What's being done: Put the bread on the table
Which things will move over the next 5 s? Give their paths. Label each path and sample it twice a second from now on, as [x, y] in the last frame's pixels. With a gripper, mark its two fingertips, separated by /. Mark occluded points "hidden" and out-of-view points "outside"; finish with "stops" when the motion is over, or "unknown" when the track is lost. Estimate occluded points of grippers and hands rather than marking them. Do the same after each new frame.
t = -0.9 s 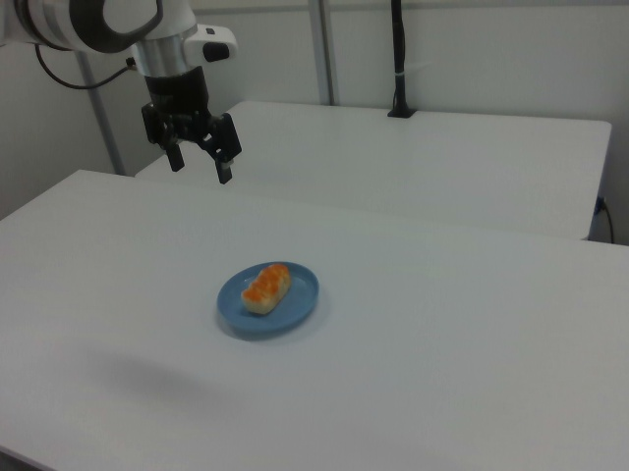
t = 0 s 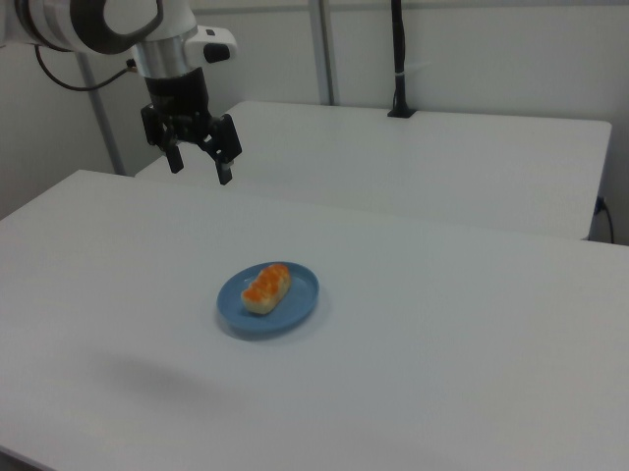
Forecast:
orange-topped bread roll: [266, 288] [266, 288] [266, 288] [266, 288] [266, 288] [272, 282] [287, 277] [333, 283] [379, 290] [390, 291] [390, 291]
gripper: [225, 181]/[181, 172] [249, 200]/[205, 193] [273, 246]/[233, 237] [287, 275]/[252, 264] [279, 283]/[247, 271] [278, 297]/[260, 290] [297, 276]/[282, 272] [373, 281]/[355, 278] [400, 302]/[383, 299] [410, 291]/[372, 286] [397, 258]/[354, 250]

